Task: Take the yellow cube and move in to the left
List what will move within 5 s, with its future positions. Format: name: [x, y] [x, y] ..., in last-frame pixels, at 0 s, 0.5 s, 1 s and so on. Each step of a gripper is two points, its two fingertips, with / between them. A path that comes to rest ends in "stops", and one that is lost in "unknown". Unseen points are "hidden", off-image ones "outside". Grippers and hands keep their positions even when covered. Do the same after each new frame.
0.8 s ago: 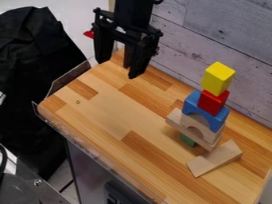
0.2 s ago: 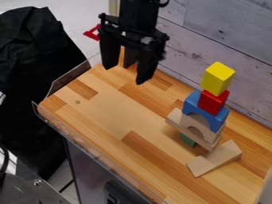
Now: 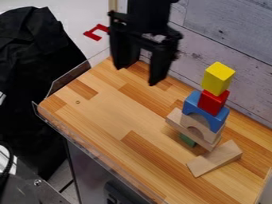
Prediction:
yellow cube: [218, 78] [218, 78] [218, 78] [218, 78] [218, 78] [218, 78] [218, 78] [205, 74] [184, 67] [163, 61] [137, 75]
black gripper: [123, 67]/[156, 83] [175, 58]/[209, 81] [195, 62]/[228, 85] [198, 59]/[231, 81] [197, 61]/[229, 82] [197, 66]/[229, 87] [197, 71]/[228, 91] [186, 70]/[215, 88] [167, 66]/[194, 81] [149, 62]/[173, 73] [125, 78]/[146, 87]

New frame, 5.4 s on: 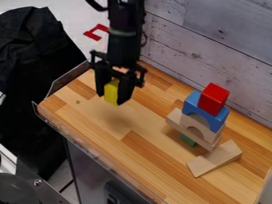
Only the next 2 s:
yellow cube: [115, 92] [109, 101] [103, 100] [105, 100] [111, 101]
black gripper: [104, 94]/[123, 103] [99, 103]/[116, 111] [92, 103]/[109, 111] [95, 98]/[114, 107] [100, 93]/[124, 104]

